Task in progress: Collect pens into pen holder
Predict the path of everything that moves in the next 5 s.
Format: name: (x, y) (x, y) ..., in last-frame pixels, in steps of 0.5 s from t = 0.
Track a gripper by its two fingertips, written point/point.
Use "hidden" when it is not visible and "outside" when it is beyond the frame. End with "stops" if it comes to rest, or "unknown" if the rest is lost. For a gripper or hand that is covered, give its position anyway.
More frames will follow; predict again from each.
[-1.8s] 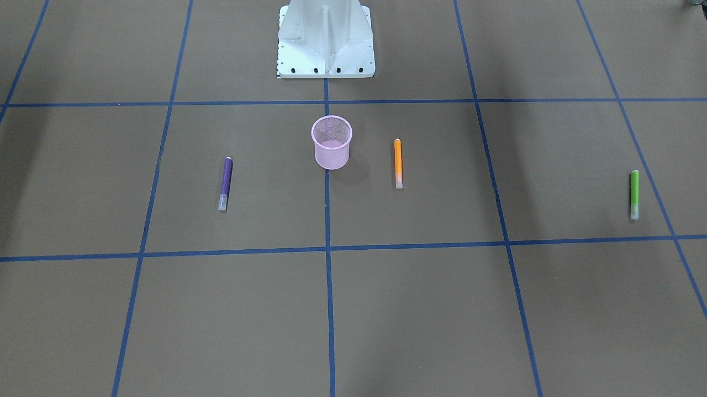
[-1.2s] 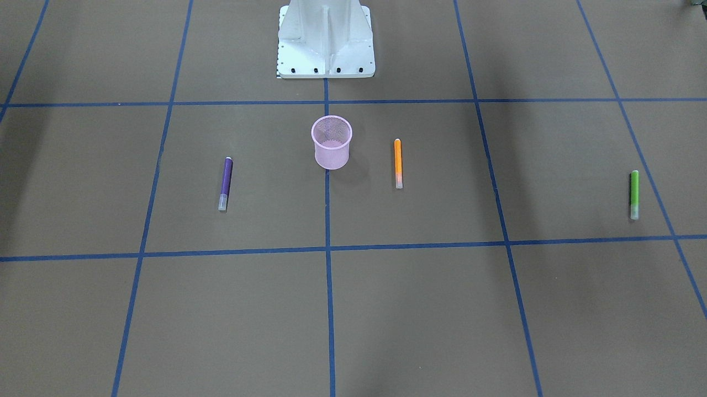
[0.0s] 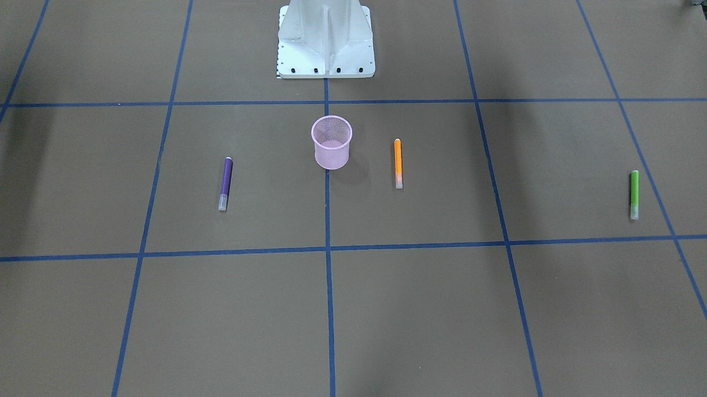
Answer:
yellow pen: hidden hidden hidden hidden hidden hidden hidden hidden hidden (65, 244) (152, 204)
robot's left gripper: outside outside outside outside outside outside outside outside outside outside outside/(698, 147)
robot's right gripper: outside outside outside outside outside outside outside outside outside (34, 246)/(25, 251) (161, 211)/(153, 218)

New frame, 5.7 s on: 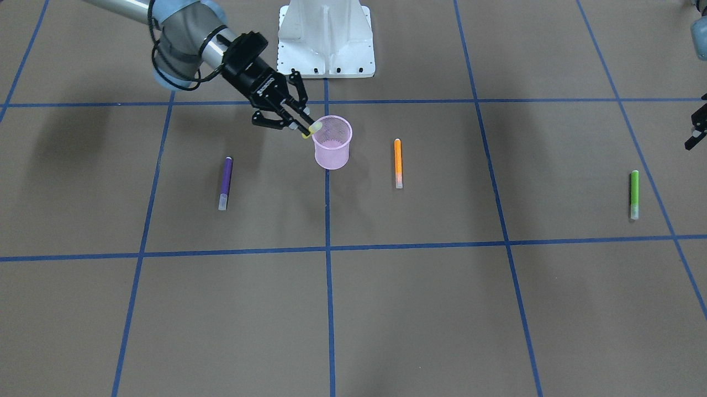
yellow pen: (312, 130) (340, 119) (332, 134) (328, 142) stops
robot's left gripper: outside/(688, 149) outside/(687, 148) outside/(687, 148) outside/(687, 149) outside/(689, 155) (705, 179)/(665, 165) (672, 194)/(637, 182) (659, 199)/(630, 188) (652, 204)/(626, 195) (647, 205)/(626, 197) (644, 204)/(625, 197)
robot's right gripper: (314, 132)/(308, 137) (346, 118)/(341, 124) (352, 122)/(342, 132) (359, 105)/(330, 134) (322, 146)/(284, 170) (208, 189)/(161, 208) (141, 194)/(91, 216) (135, 194)/(85, 216) (133, 195)/(83, 216) stops

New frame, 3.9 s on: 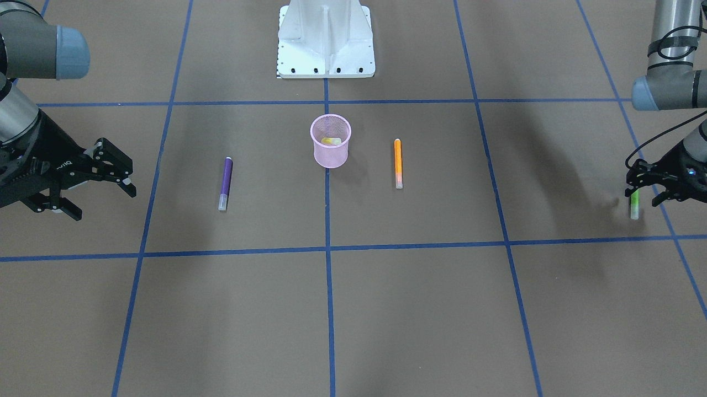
green pen: (634, 195) (634, 195) (634, 195) (631, 196) (619, 200) (607, 204) (545, 190) (445, 162) (369, 139) (332, 122) (329, 132)
robot's left gripper: (652, 204)/(627, 195) (647, 205)/(626, 197) (645, 204)/(625, 197) (641, 205)/(624, 199) (634, 205)/(626, 203) (614, 207)/(608, 203) (574, 207)/(568, 201) (456, 180)/(451, 173) (352, 141)/(348, 134) (325, 121)/(321, 114) (326, 124)/(317, 109)

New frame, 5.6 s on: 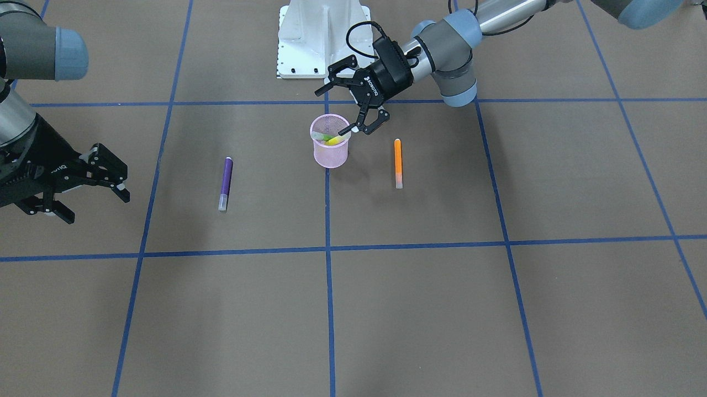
robot's left gripper: (338, 133)/(317, 97) (376, 157)/(350, 123) (435, 176)/(398, 151) (484, 172)/(442, 151) (492, 168)/(449, 146) stops
robot's right gripper: (127, 200)/(76, 219) (127, 199)/(76, 218) (139, 199)/(90, 213) (187, 198)/(142, 205) (228, 189)/(187, 193) (235, 188)/(202, 191) (234, 192)/(215, 194) (232, 193)/(218, 194) (231, 193)/(217, 193) (229, 193)/(216, 193) (229, 191)/(222, 191)

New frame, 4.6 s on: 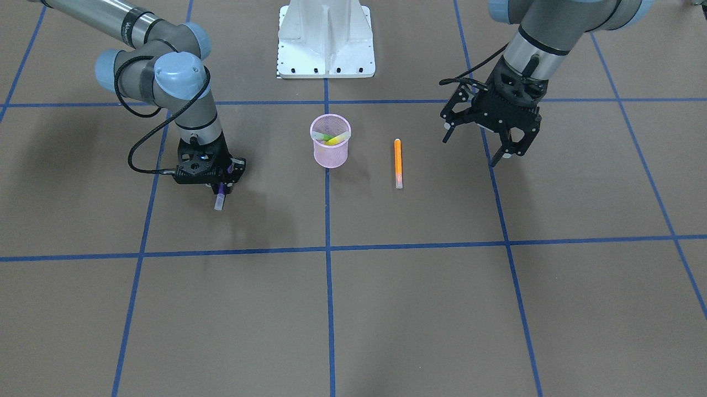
purple pen: (223, 184) (230, 182) (241, 177) (286, 145) (321, 120) (322, 127) (323, 135) stops
robot's left gripper: (490, 164)/(447, 141) (490, 164)/(447, 142) (487, 165)/(445, 142) (487, 169)/(445, 147) (486, 170)/(445, 148) (487, 170)/(445, 148) (487, 170)/(445, 148) (476, 168)/(436, 147) (443, 161)/(405, 151) (429, 158)/(394, 151) (418, 163)/(390, 157)
robot's right gripper: (229, 192)/(217, 193) (230, 190)/(223, 190) (245, 181)/(237, 183) (305, 140)/(297, 144) (338, 130)/(332, 135) (344, 124)/(339, 129) (355, 110)/(331, 130) (336, 130)/(300, 155) (264, 171)/(220, 186) (179, 194)/(128, 207) (121, 206)/(67, 223)

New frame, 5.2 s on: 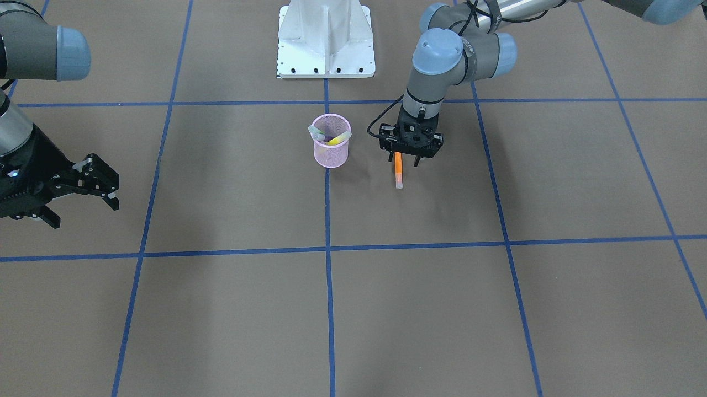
orange pen: (398, 163) (398, 163) (398, 163) (398, 163) (385, 158) (368, 152) (348, 138) (330, 124) stops
robot's left gripper: (415, 164)/(391, 159) (407, 168)/(390, 165) (405, 170)/(391, 167) (405, 171)/(393, 168) (400, 171)/(394, 170) (371, 167)/(364, 163) (337, 141)/(331, 135) (323, 131)/(318, 125) (325, 135)/(316, 122) (341, 145)/(317, 110) (400, 188)/(369, 159)
robot's right gripper: (116, 207)/(61, 223) (112, 208)/(58, 224) (112, 209)/(57, 226) (112, 210)/(57, 226) (112, 210)/(58, 226) (112, 210)/(58, 226) (113, 210)/(59, 226) (113, 210)/(59, 227) (112, 210)/(57, 227) (87, 219)/(30, 235) (30, 227)/outside

